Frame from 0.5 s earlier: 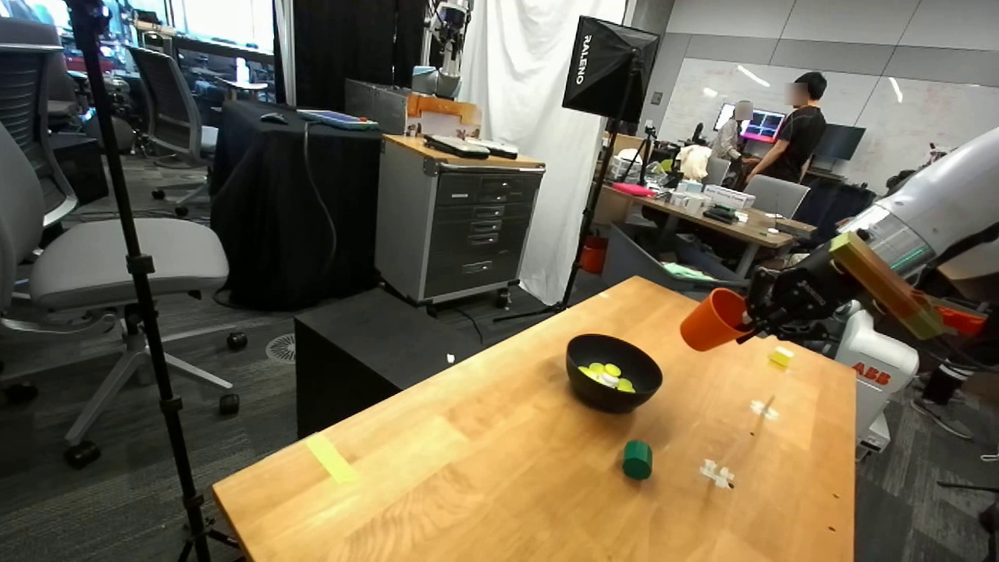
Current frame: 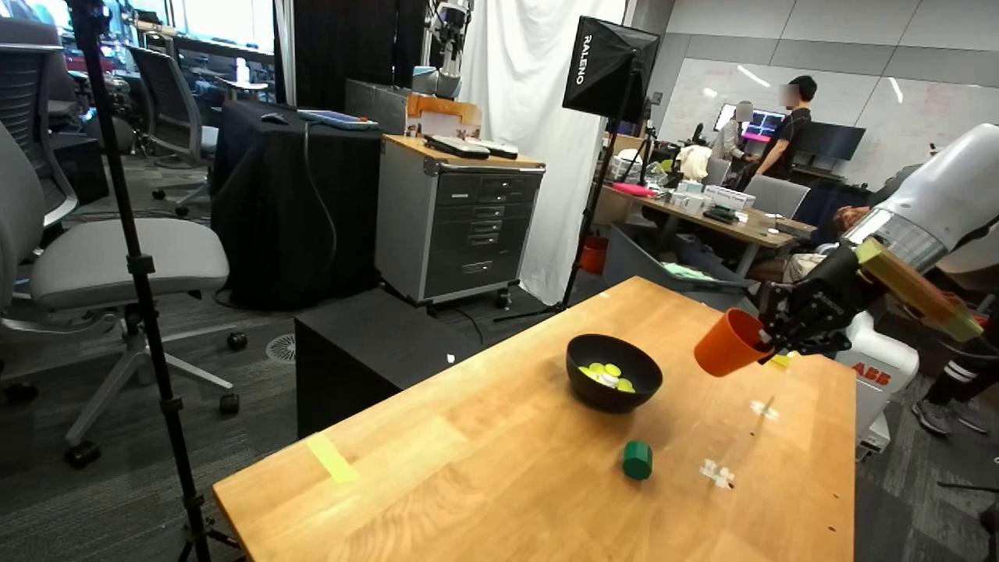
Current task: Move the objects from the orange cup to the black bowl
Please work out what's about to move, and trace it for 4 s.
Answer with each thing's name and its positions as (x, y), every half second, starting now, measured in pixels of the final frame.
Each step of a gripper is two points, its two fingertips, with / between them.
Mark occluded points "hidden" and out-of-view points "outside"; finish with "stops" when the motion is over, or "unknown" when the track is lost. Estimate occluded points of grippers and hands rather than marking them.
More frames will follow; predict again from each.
orange cup: (730, 343) (753, 363) (775, 382) (788, 401) (783, 419) (778, 437) stops
gripper: (758, 362)/(755, 360) (796, 387)/(793, 385) (824, 405)/(820, 403) (817, 410)/(813, 409) (812, 437)/(809, 436) (808, 456)/(804, 454) (817, 461)/(792, 451) (823, 452)/(773, 430) (791, 403)/(747, 379)

